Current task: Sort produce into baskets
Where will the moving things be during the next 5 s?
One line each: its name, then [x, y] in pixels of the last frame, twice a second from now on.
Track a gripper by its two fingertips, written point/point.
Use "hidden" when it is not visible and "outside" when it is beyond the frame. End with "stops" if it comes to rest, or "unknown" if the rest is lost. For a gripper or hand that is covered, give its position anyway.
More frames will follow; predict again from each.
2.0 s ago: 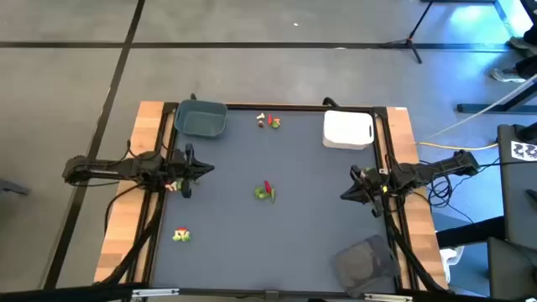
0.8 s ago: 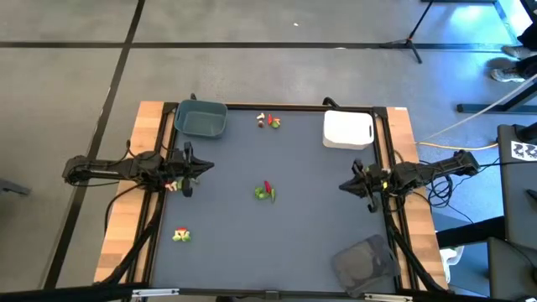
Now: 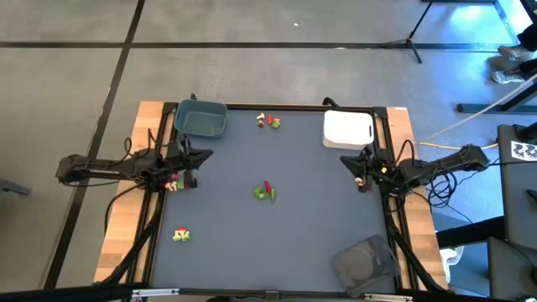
green pea pod: [273, 195] [273, 195] [273, 195] [273, 195] [273, 195] [273, 195] hidden hidden hidden [274, 169] [272, 167]
robot's right gripper: [340, 158]/[340, 158] [314, 163]/[314, 163] [283, 172]/[283, 171] [273, 185]/[274, 178] [275, 193]/[277, 185] [270, 195]/[274, 188] [274, 193]/[276, 187] [285, 195]/[284, 189] [282, 194]/[281, 188] [286, 192]/[286, 181] [276, 170]/[278, 162]

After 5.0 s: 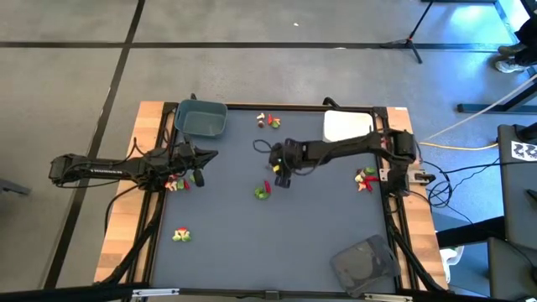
green pea pod: [272, 167] [272, 167] hidden hidden hidden hidden hidden [341, 134] stops
robot's right gripper: [276, 170]/[278, 162] [275, 169]/[276, 166] [282, 164]/[283, 164] [310, 146]/[310, 145] [334, 130]/[335, 129] [344, 127]/[345, 127] [342, 131]/[345, 129] [313, 134]/[318, 129] [285, 163]/[287, 155] [270, 184]/[271, 176] [264, 187]/[266, 180]

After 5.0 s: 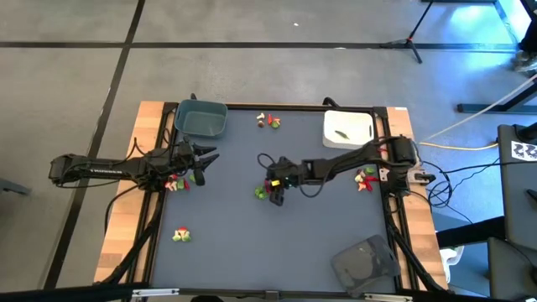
red chili pepper: [268, 186] [268, 186] [267, 186] [267, 185] hidden hidden hidden hidden hidden hidden [357, 135]
robot's right gripper: [264, 187]/[266, 180] [264, 188]/[267, 181] [265, 187]/[268, 181] [268, 186]/[269, 184] [273, 181]/[273, 181] [286, 169]/[286, 169] [315, 135]/[316, 135] [335, 128]/[335, 127] [349, 131]/[349, 130] [351, 132]/[352, 131] [346, 132]/[352, 128]

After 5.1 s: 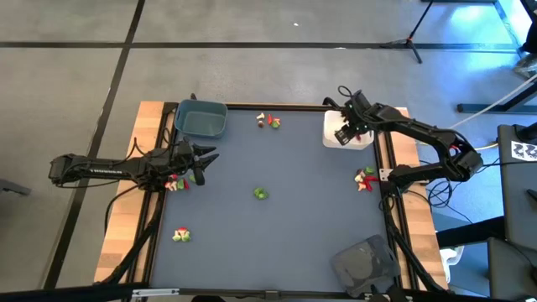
small green vegetable: [258, 192] [258, 192] [258, 192] [258, 192] [258, 192] [258, 192] [258, 192] [260, 192] [259, 181] [251, 156] [248, 155]
robot's right gripper: [344, 130]/[350, 126] [320, 128]/[325, 123] [299, 142]/[302, 136] [282, 163]/[284, 156] [270, 175]/[272, 167] [259, 189]/[260, 182] [258, 193]/[258, 186] [261, 189]/[261, 189] [259, 174]/[259, 174] [252, 153]/[252, 153] [250, 153]/[250, 153]

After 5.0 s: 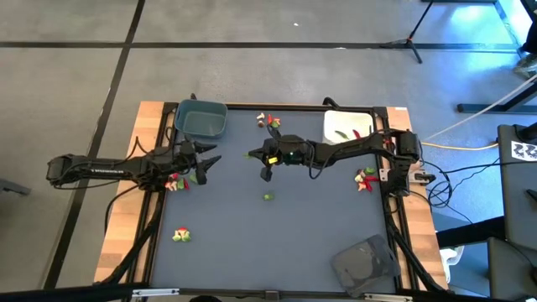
small green vegetable: [248, 155] [247, 156] [247, 156] [246, 156] [244, 154] [243, 157] [237, 151] [212, 127] hidden [213, 129] [212, 131]
robot's left gripper: [218, 147]/[222, 157] [221, 148]/[224, 158] [222, 149]/[225, 158] [223, 147]/[227, 157] [238, 148]/[241, 158] [246, 152]/[248, 162] [243, 153]/[244, 154] [211, 121]/[212, 123] [202, 116]/[209, 120] [207, 117]/[216, 124] [231, 145]/[233, 154]
robot's right gripper: [250, 153]/[250, 153] [249, 153]/[249, 153] [249, 153]/[249, 153] [248, 153]/[249, 153] [246, 152]/[246, 152] [245, 154]/[245, 153] [246, 156]/[248, 151] [273, 165]/[276, 157] [277, 166]/[281, 159] [276, 166]/[279, 158] [275, 175]/[277, 167]

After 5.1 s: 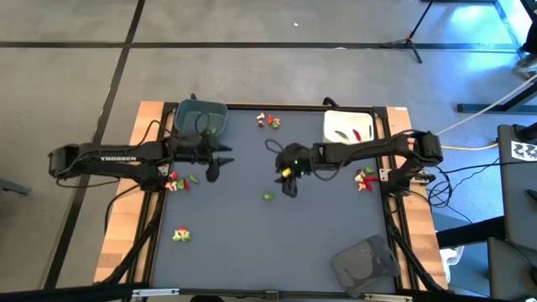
round green sprout: [268, 197] [268, 197] [267, 197] [265, 189] [259, 174] [252, 169] [249, 169] [245, 164] [230, 142] hidden hidden
robot's left gripper: [233, 152]/[235, 161] [240, 175]/[239, 184] [243, 178]/[243, 188] [247, 171]/[247, 181] [248, 165]/[248, 175] [250, 162]/[251, 173] [251, 168]/[251, 173] [249, 166]/[249, 169] [222, 126]/[224, 129] [205, 115]/[207, 117] [203, 115]/[211, 120]
robot's right gripper: [275, 183]/[276, 174] [272, 200]/[272, 191] [270, 199]/[270, 193] [267, 190]/[267, 189] [264, 173]/[264, 172] [253, 171]/[253, 170] [252, 171]/[252, 170] [254, 174]/[255, 167] [264, 172]/[266, 163] [269, 167]/[272, 158] [269, 167]/[272, 158]

